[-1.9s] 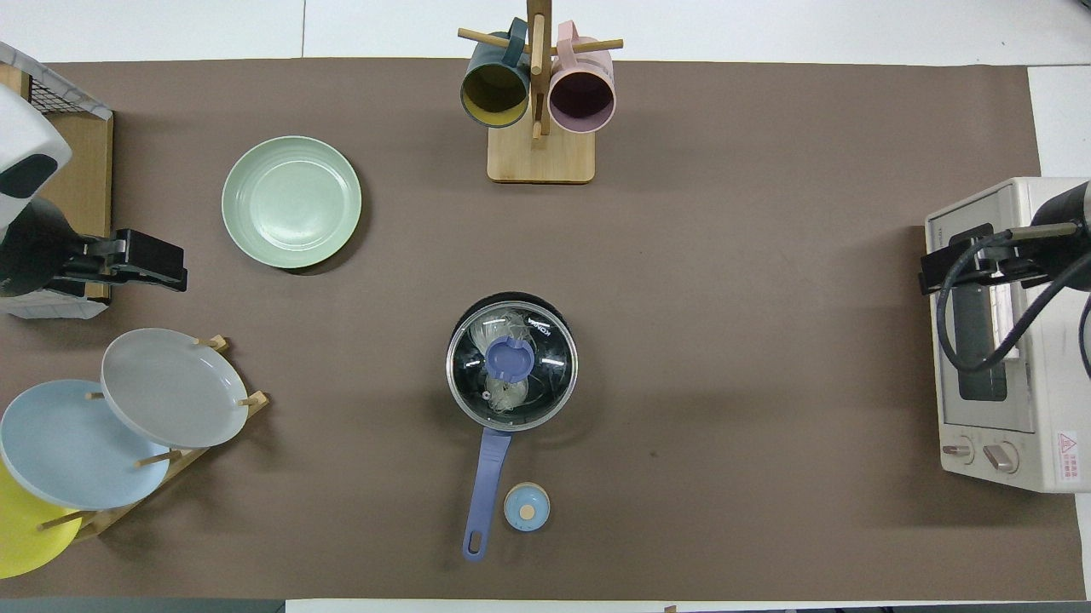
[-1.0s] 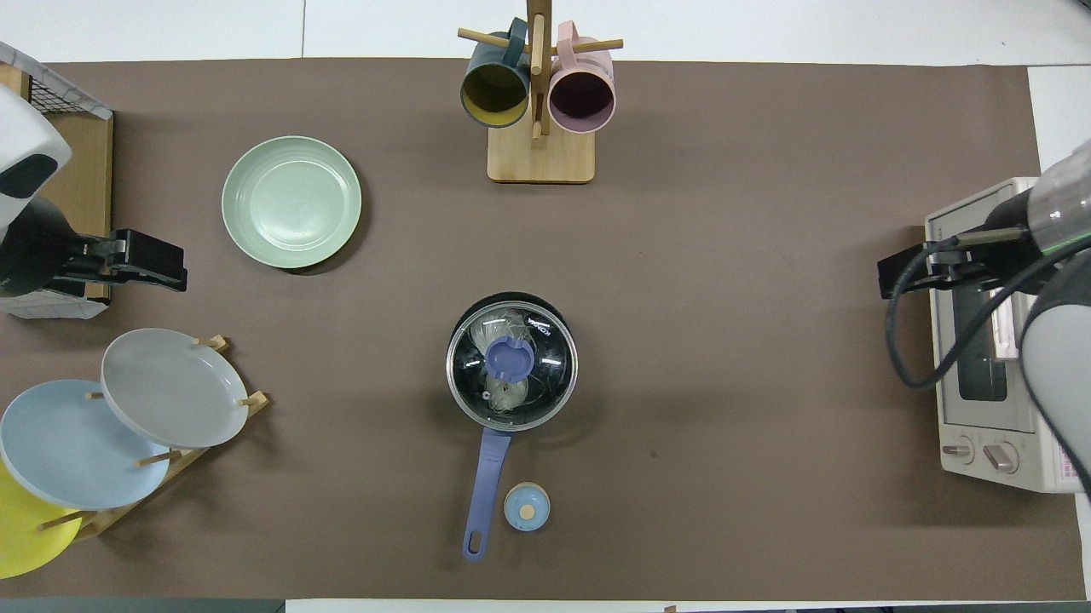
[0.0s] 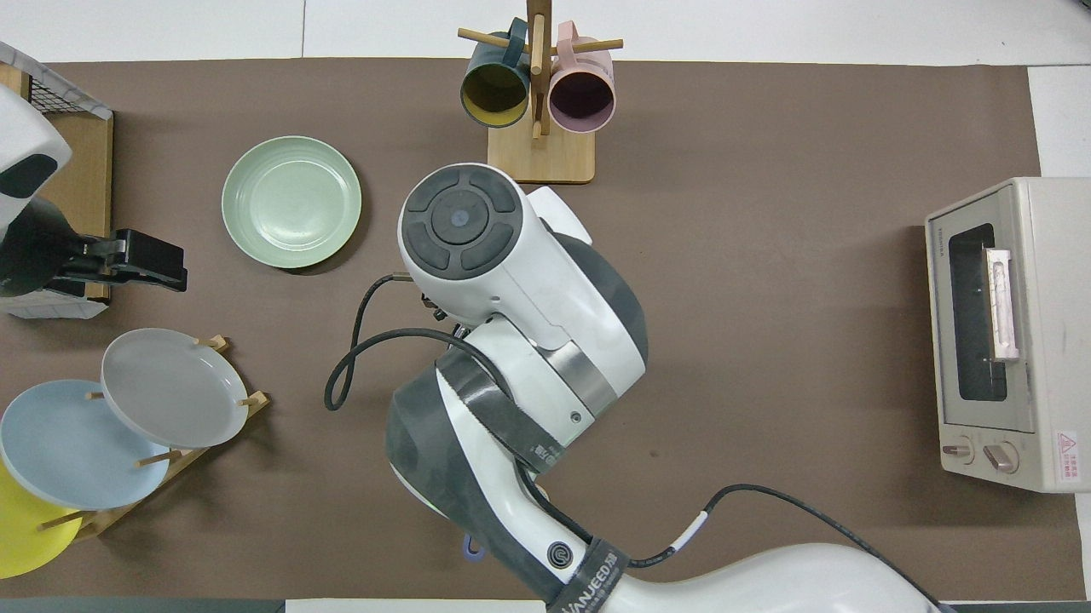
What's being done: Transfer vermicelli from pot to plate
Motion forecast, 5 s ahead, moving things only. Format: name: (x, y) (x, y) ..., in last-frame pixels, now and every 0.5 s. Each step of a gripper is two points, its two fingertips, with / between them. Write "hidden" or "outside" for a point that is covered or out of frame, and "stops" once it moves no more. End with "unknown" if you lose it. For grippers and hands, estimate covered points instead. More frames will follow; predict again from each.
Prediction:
glass lid with blue knob: hidden hidden hidden hidden hidden hidden (542, 325) (637, 283) (733, 269) (754, 278) (766, 281)
robot's left gripper: (174, 278)/(77, 284) (174, 278)/(77, 284) (174, 278)/(77, 284) (174, 278)/(77, 284) (174, 278)/(77, 284) (174, 278)/(77, 284) (174, 278)/(76, 284) (199, 267)/(105, 277) (431, 288)/(354, 300) (516, 327)/(451, 339) (529, 342)/(466, 354)
robot's right gripper: (544, 313)/(469, 305) (528, 331)/(459, 322) (539, 347)/(476, 341) (535, 355)/(479, 351) (529, 356)/(487, 353) (534, 355)/(491, 352) (583, 313)/(538, 316) (688, 249)/(645, 264) (764, 245)/(726, 262) (785, 258)/(749, 275) (800, 262)/(760, 280)

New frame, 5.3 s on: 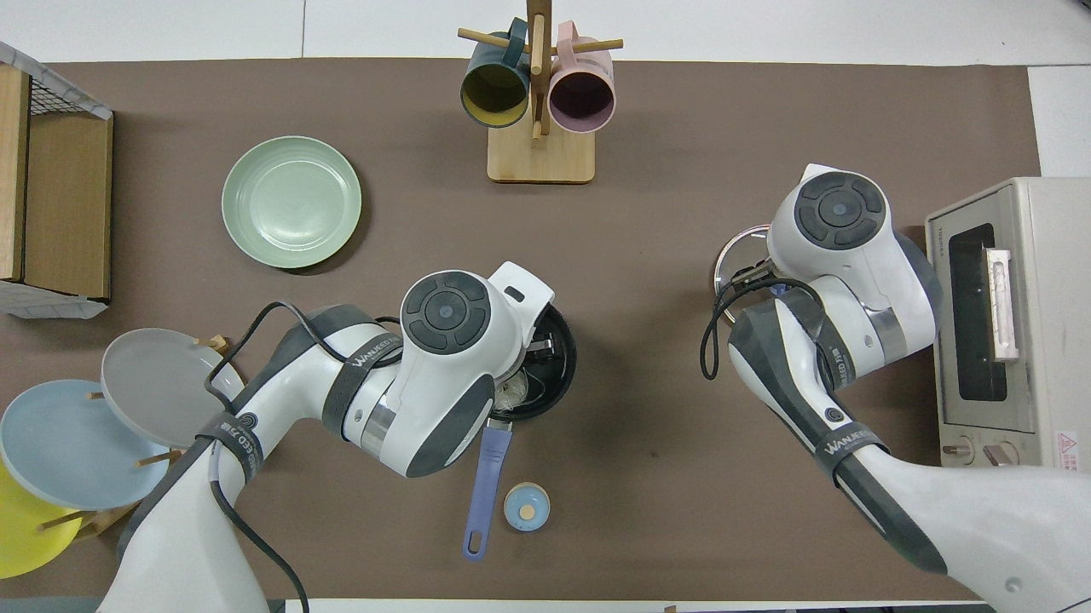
white vermicelli bundle: (503, 356) (503, 356) (504, 350) (476, 325) (359, 260) (276, 208) (279, 202) (287, 204) stops
robot's left gripper: (537, 354)/(475, 365) (541, 363)/(484, 372) (513, 361)/(505, 363) (481, 331)/(475, 332) (344, 254)/(337, 256) (240, 195)/(234, 197) (267, 210)/(262, 211) (272, 203)/(264, 204) (222, 191)/(157, 199) (137, 259)/(46, 266) (148, 294)/(54, 298)
robot's right gripper: (814, 256)/(755, 281) (859, 252)/(786, 269) (965, 264)/(874, 276) (1012, 280)/(918, 289) (1020, 286)/(926, 294) (1035, 291)/(940, 297) (1042, 292)/(946, 297) (1048, 292)/(950, 297) (1048, 291)/(950, 297) (1048, 291)/(950, 297) (1038, 292)/(942, 297)

